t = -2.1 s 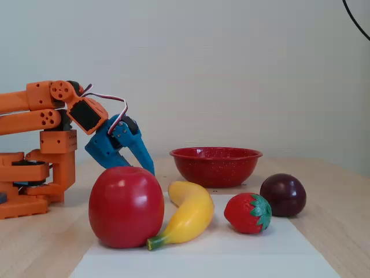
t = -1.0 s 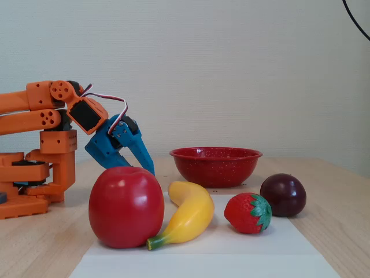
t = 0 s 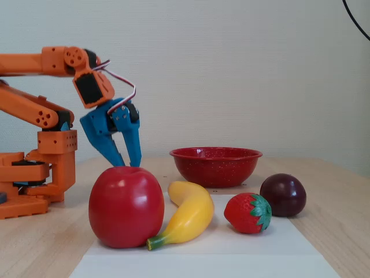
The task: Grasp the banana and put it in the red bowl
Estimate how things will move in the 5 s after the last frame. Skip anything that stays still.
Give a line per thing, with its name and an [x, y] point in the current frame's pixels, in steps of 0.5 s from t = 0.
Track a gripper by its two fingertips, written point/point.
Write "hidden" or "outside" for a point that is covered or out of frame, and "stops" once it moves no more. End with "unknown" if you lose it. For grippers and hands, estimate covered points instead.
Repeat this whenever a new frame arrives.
yellow banana: [188, 214] [188, 214] [188, 214] [188, 214] [188, 214] [188, 214] [188, 214] [174, 214] [165, 196] [181, 145] [205, 114]
red apple: [126, 207] [126, 207] [126, 207] [126, 207] [126, 207] [126, 207] [126, 207] [100, 199] [94, 197] stops
blue robot gripper: [132, 177]/[137, 174] [141, 152]/[146, 149] [151, 161]/[204, 151] [158, 178]/[229, 165] [165, 198]/[245, 181] [168, 209]/[243, 197] [168, 215]/[228, 212] [168, 213]/[208, 215] [166, 194]/[201, 201] [184, 150]/[220, 152] [199, 122]/[231, 117]

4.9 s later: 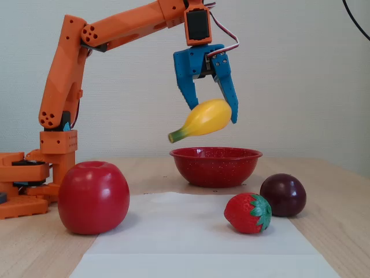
yellow banana: [206, 118] [201, 100] [213, 122] [211, 136] [211, 147] [212, 149] [208, 148] stops
blue robot gripper: [200, 125]/[235, 123] [193, 109]/[219, 93] [204, 130]/[227, 116] [198, 138]/[224, 123] [193, 138]/[218, 124] [192, 108]/[197, 104] [181, 92]/[184, 88] [178, 122]/[181, 117] [180, 152]/[181, 146] [175, 165]/[176, 160] [165, 174]/[167, 170]

